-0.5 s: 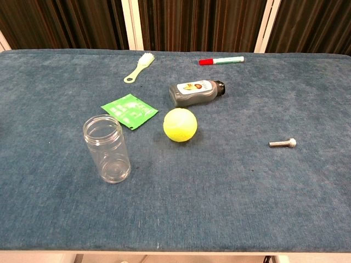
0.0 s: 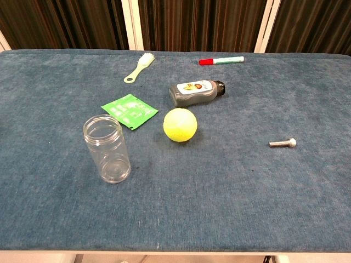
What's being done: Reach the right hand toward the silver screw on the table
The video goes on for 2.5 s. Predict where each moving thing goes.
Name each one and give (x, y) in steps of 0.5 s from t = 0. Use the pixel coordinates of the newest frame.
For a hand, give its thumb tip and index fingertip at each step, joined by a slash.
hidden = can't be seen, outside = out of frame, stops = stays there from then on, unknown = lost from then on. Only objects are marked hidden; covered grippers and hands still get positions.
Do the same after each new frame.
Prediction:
silver screw: (283, 144) (283, 144) (283, 144) (283, 143) (283, 143) (280, 136)
right robot hand: outside outside outside (303, 144)/(292, 129) (292, 147)/(287, 136) (284, 140)/(283, 132)

